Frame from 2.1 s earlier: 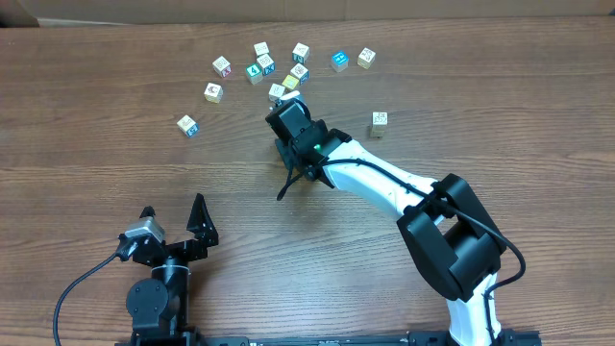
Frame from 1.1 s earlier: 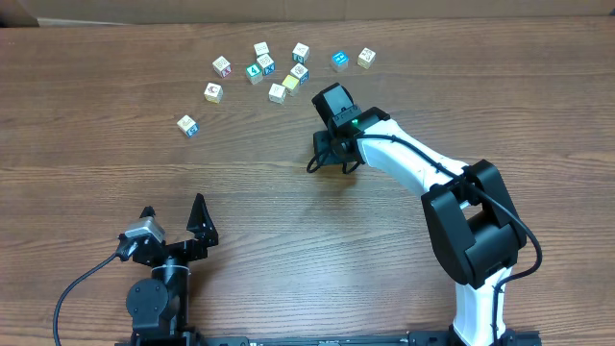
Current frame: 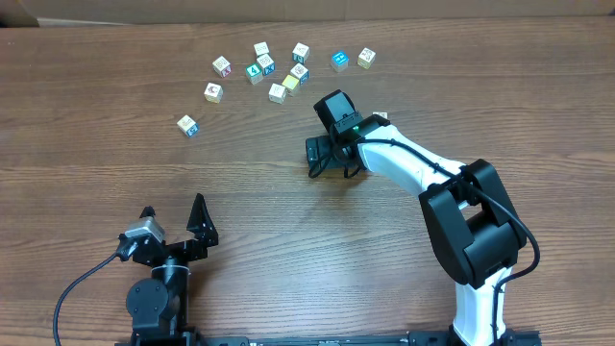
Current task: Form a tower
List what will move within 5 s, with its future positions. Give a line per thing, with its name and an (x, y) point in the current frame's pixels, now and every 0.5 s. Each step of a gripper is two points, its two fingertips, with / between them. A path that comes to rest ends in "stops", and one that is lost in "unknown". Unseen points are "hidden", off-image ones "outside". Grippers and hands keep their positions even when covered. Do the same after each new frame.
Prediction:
robot's right gripper: (316, 159)/(355, 153) (323, 152)/(348, 148) (329, 153)/(345, 150) stops

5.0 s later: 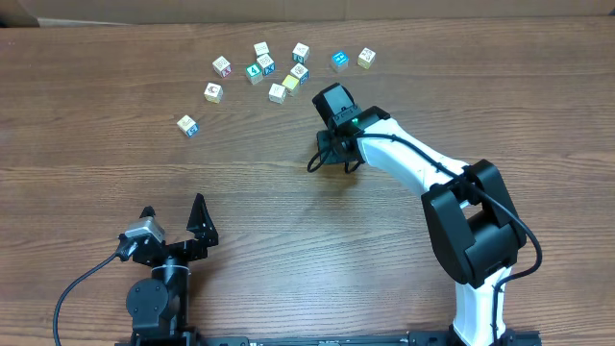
robot's right gripper: (332, 152)/(342, 150) (350, 90)/(361, 89) (386, 92)/(396, 92) (380, 106)/(391, 106) (378, 109)/(389, 109) (377, 111)/(388, 111) (379, 113)/(390, 113) (380, 113)/(390, 113) (378, 114)/(390, 114) (375, 114)/(392, 114) (365, 111)/(407, 111)

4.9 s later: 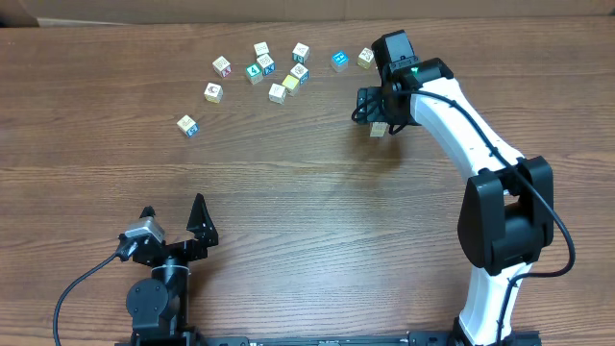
robot's right gripper: (365, 114)/(403, 115) (363, 24)/(415, 27) outside outside (287, 36)/(325, 34) (274, 64)/(310, 60) (277, 88)/(312, 83) (255, 106)/(290, 95) (246, 114)/(279, 102) (250, 84)/(283, 73) (256, 75)/(290, 66)

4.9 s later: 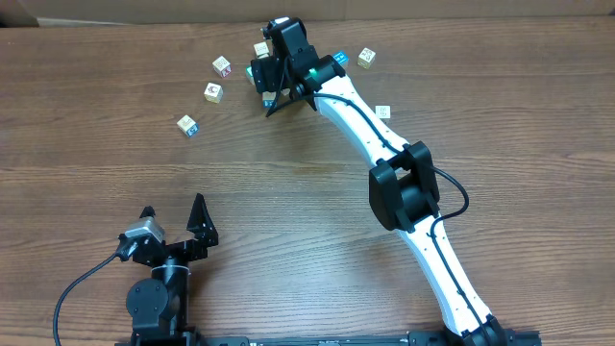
yellow-topped block: (285, 86) hidden hidden hidden (282, 86) hidden hidden hidden hidden (283, 90) (288, 101)
robot's right gripper: (256, 73)/(290, 63) (264, 88)/(287, 81) (261, 92)/(287, 84) (279, 97)/(287, 95) (285, 112)/(290, 111) (273, 101)/(279, 100) (248, 106)/(259, 104) (264, 75)/(276, 73) (269, 60)/(269, 60) (284, 76)/(284, 76) (290, 87)/(291, 87)

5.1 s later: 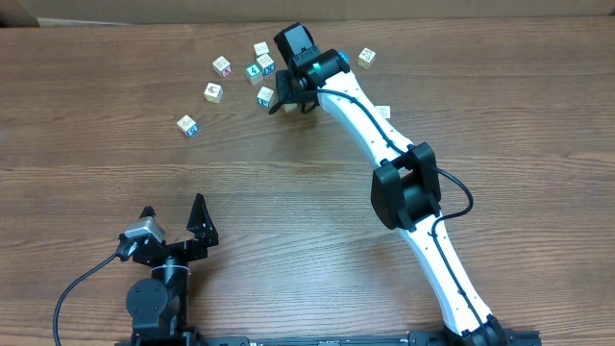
yellow-topped block: (289, 103) (302, 124) (302, 124) (302, 124) (302, 124) (302, 124) (312, 122) (352, 105) (393, 87) (391, 94) (389, 101)
robot's right gripper: (294, 93)/(295, 93) (307, 115)/(314, 113) (296, 117)/(321, 112) (290, 124)/(313, 119) (295, 122)/(311, 118) (297, 122)/(311, 119) (304, 121)/(311, 120) (351, 75)/(360, 75) (391, 83)/(400, 84) (388, 95)/(396, 96) (387, 99)/(395, 100)

